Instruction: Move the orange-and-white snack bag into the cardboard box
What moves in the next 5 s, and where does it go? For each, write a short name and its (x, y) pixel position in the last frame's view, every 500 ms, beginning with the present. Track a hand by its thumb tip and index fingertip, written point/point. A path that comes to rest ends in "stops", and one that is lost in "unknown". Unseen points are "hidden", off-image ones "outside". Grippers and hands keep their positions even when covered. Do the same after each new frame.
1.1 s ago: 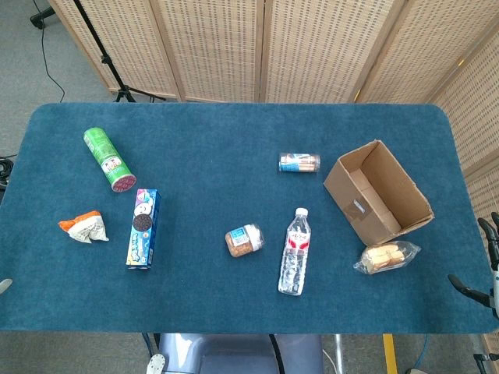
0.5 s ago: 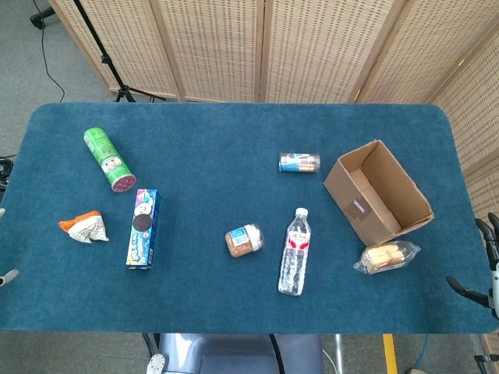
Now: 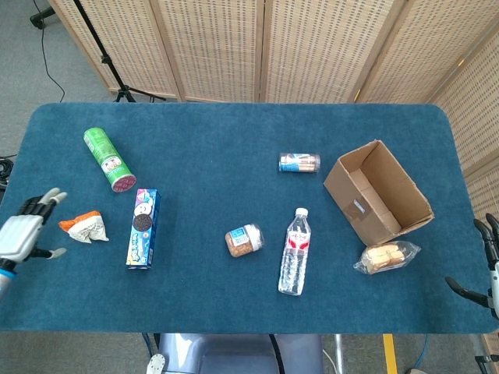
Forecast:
orange-and-white snack bag: (84, 227) (84, 227) (85, 226) (144, 240) (203, 257) (245, 269) stops
left robot hand: (65, 250)/(66, 194) (84, 249)/(90, 209) (87, 240)/(96, 210) (147, 249)/(158, 228) (211, 259)/(228, 250) (261, 259)/(285, 262) (227, 246)/(246, 217) (87, 238)/(97, 178) (38, 250)/(26, 185) (21, 252)/(3, 187) (25, 254)/(9, 189)
right robot hand: (447, 278)/(475, 221) (450, 276)/(479, 219) (451, 277)/(480, 219) (452, 277)/(483, 218) (455, 276)/(486, 217) (456, 274)/(488, 216) (451, 276)/(480, 217) (428, 272)/(438, 213) (355, 275)/(348, 234) (269, 271)/(250, 257) (232, 285)/(203, 273)

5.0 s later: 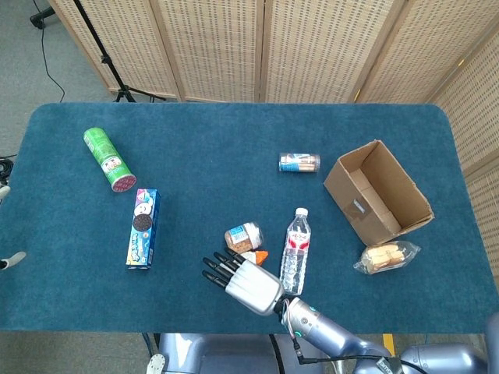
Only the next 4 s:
orange-and-white snack bag: (245, 269) (245, 269) (245, 270) (244, 273) (258, 243) (344, 179) (382, 167) (374, 176) (362, 186)
left robot hand: (25, 254)/(9, 189) (24, 254)/(8, 188) (27, 254)/(12, 189) (29, 254)/(14, 189) (29, 254)/(15, 189) (31, 255)/(18, 190) stops
right robot hand: (232, 285)/(203, 273) (235, 279)/(218, 263) (238, 279)/(228, 264) (240, 282)/(227, 267) (258, 251)/(243, 232) (346, 189)/(336, 166) (383, 180)/(376, 153) (382, 187)/(374, 152) (388, 188)/(380, 131)

